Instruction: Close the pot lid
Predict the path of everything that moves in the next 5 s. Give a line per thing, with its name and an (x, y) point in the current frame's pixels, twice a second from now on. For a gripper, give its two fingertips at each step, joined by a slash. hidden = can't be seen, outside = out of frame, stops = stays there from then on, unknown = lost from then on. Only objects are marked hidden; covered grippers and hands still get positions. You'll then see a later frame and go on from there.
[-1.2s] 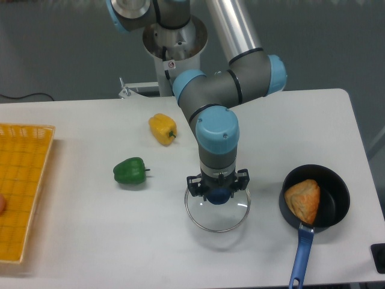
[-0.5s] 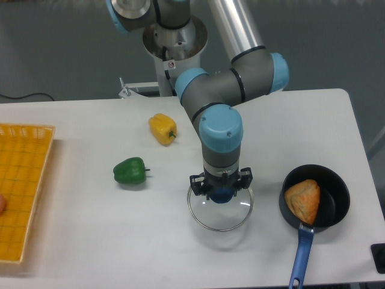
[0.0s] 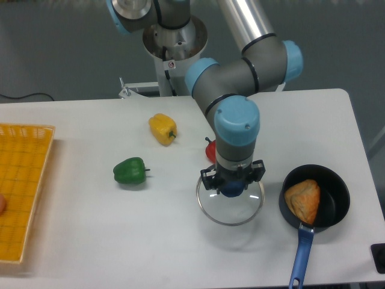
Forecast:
glass lid with blue knob: (230, 198) (244, 192) (261, 186) (278, 183) (291, 185) (302, 187) (309, 190) (316, 193) (320, 195) stops
gripper: (242, 187)/(220, 191) (256, 180)/(234, 184) (272, 177)/(251, 180) (291, 176)/(270, 178) (305, 178)/(284, 180) (317, 180)/(295, 182) (324, 183)/(303, 184) (331, 185)/(310, 186) (336, 189)/(315, 191) stops

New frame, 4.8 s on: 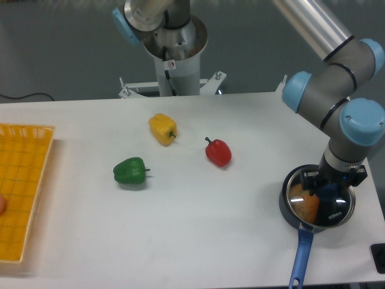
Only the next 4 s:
gripper: (335, 191)/(314, 193) (333, 192)/(312, 193) (330, 191)/(309, 192) (334, 187)/(313, 188) (331, 187)/(310, 188) (330, 187)/(309, 188) (332, 187)/(308, 188) (334, 187)/(305, 188) (338, 179)/(302, 180)

